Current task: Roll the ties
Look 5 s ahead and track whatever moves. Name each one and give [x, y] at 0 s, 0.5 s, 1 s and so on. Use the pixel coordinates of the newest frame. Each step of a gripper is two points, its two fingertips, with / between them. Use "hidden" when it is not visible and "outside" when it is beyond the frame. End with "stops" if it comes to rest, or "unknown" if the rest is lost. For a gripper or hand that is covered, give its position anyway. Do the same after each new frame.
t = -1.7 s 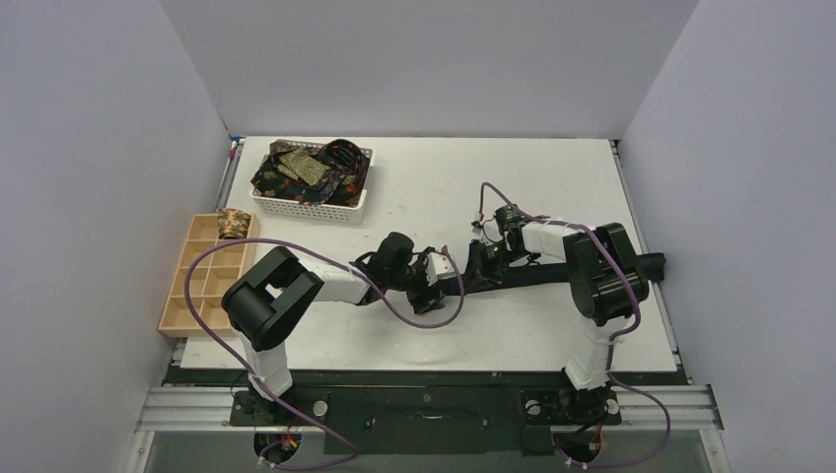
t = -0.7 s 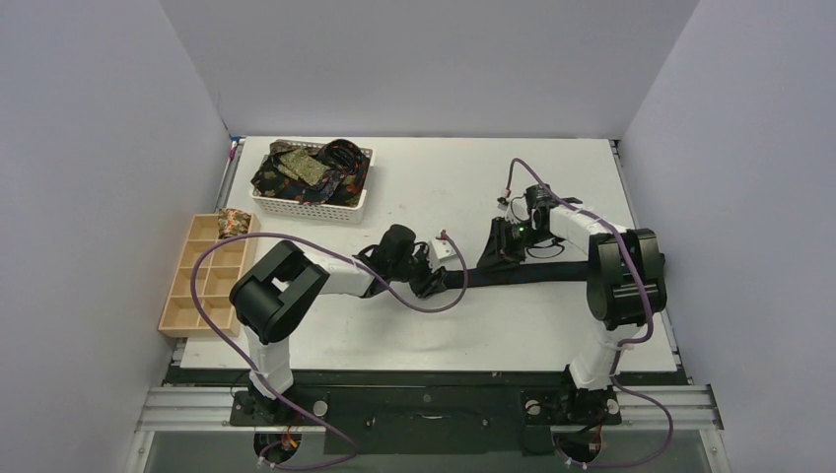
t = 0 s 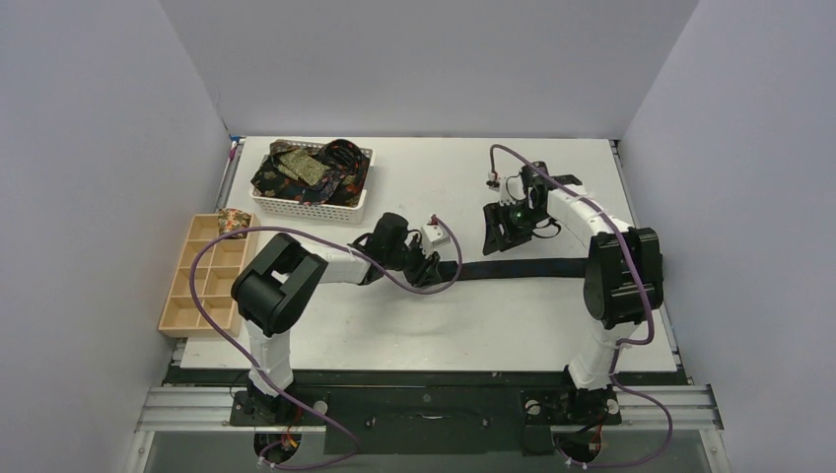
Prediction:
robot's right gripper: [485, 253]/[497, 251] [482, 269]/[491, 259] [487, 278]/[492, 272] [486, 276]/[490, 272] [484, 275]/[489, 270] [483, 275]/[490, 269] [455, 267]/[457, 267] [440, 275]/[440, 275] stops

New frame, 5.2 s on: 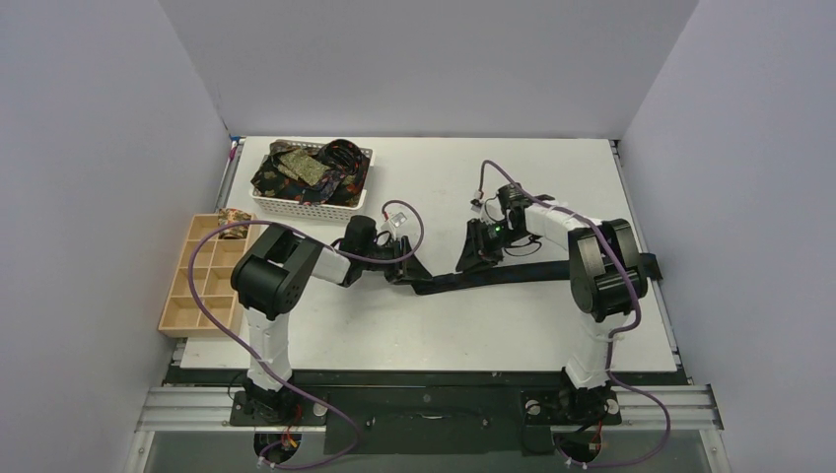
robot's left gripper: [426, 280]/[430, 278] [427, 280]/[431, 279] [427, 280]/[431, 280] [421, 267]/[434, 269] [406, 272]/[419, 288] [419, 280]/[423, 289] [439, 279]/[442, 286] [445, 272]/[449, 281] [446, 280]/[447, 284] stops

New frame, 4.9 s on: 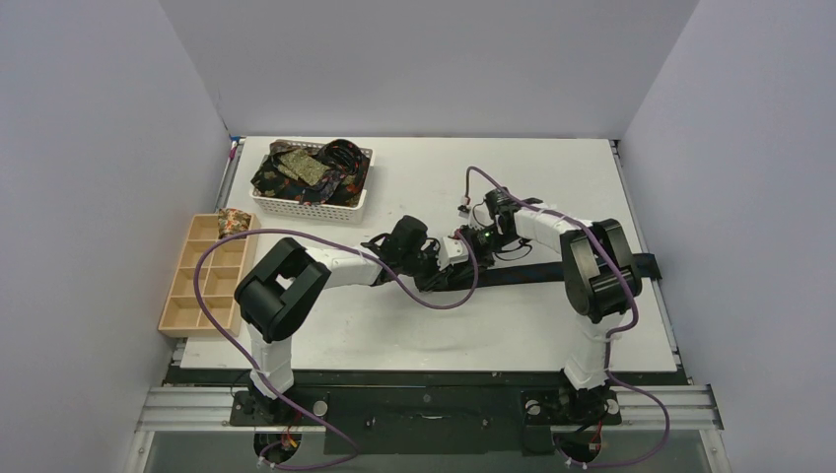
robot's left gripper: [444, 281]/[445, 284] [431, 274]/[437, 295] [445, 270]/[451, 298] [450, 281]/[451, 290] [445, 277]/[446, 295] [432, 280]/[436, 300] [442, 280]/[444, 291] [456, 277]/[458, 286] stops
robot's right gripper: [452, 277]/[452, 277] [460, 283]/[460, 283] [460, 283]/[460, 283] [459, 283]/[459, 283] [461, 286]/[461, 286] [461, 287]/[461, 287] [461, 287]/[461, 287] [460, 287]/[460, 287] [461, 287]/[461, 287] [470, 276]/[476, 279] [463, 275]/[472, 280]

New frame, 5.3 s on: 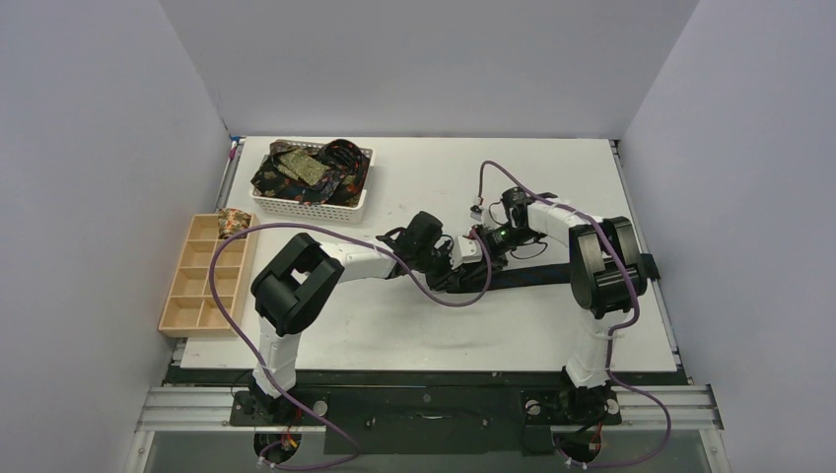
robot's left gripper: [455, 282]/[456, 287] [455, 282]/[456, 287] [455, 280]/[456, 288] [439, 272]/[447, 297] [455, 270]/[462, 296] [464, 281]/[465, 289] [461, 277]/[464, 291] [437, 272]/[442, 294] [454, 278]/[456, 294] [467, 281]/[469, 289] [472, 280]/[474, 288]
robot's right gripper: [462, 277]/[465, 279] [461, 272]/[467, 275] [466, 274]/[466, 274] [470, 284]/[470, 284] [469, 284]/[469, 284] [470, 281]/[476, 283] [475, 281]/[475, 281] stops

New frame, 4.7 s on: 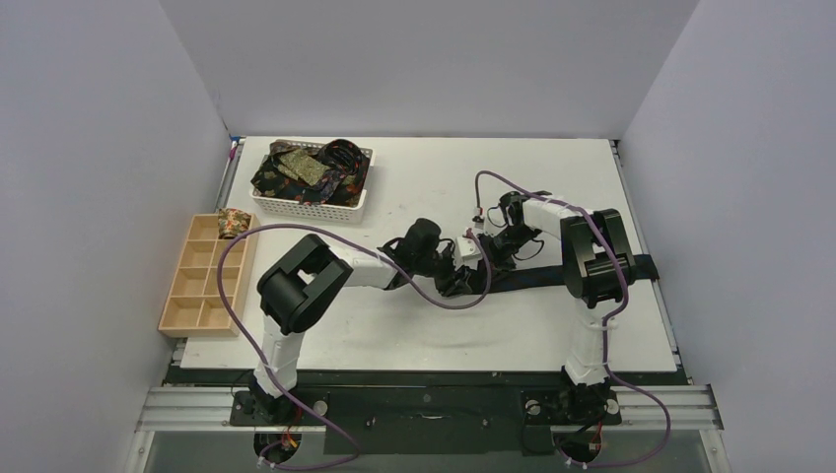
robot's left gripper: [469, 279]/[472, 290] [469, 277]/[472, 292] [438, 275]/[443, 302] [454, 285]/[457, 304] [462, 287]/[464, 295] [464, 285]/[466, 292] [466, 283]/[468, 289] [467, 283]/[468, 289] [466, 279]/[469, 293] [452, 270]/[458, 294] [467, 278]/[469, 289]

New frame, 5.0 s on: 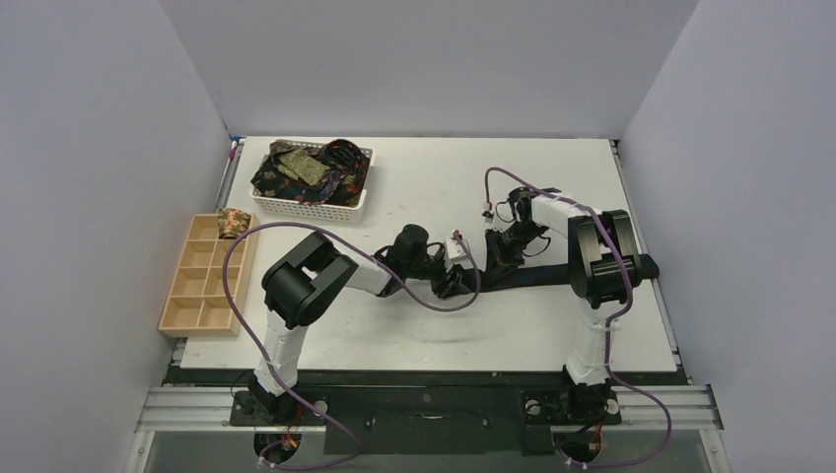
black tie: [562, 274] [529, 272] [528, 268] [528, 268] [533, 267] [546, 266] [550, 265] [548, 264] [542, 250] [532, 251] [528, 251]
robot's left gripper: [467, 278]/[469, 289] [436, 280]/[438, 287] [436, 277]/[439, 288] [446, 273]/[448, 280] [449, 273]/[451, 281] [461, 276]/[463, 283] [462, 277]/[463, 284] [460, 273]/[463, 288] [426, 272]/[435, 301] [437, 267]/[448, 296] [445, 273]/[452, 298]
robot's right gripper: [484, 283]/[484, 283] [449, 281]/[449, 281] [444, 280]/[444, 280] [444, 280]/[444, 280] [447, 277]/[449, 278] [472, 275]/[478, 278] [466, 270]/[470, 271] [471, 277]/[471, 277] [474, 278]/[474, 278] [462, 283]/[462, 283] [458, 284]/[458, 284]

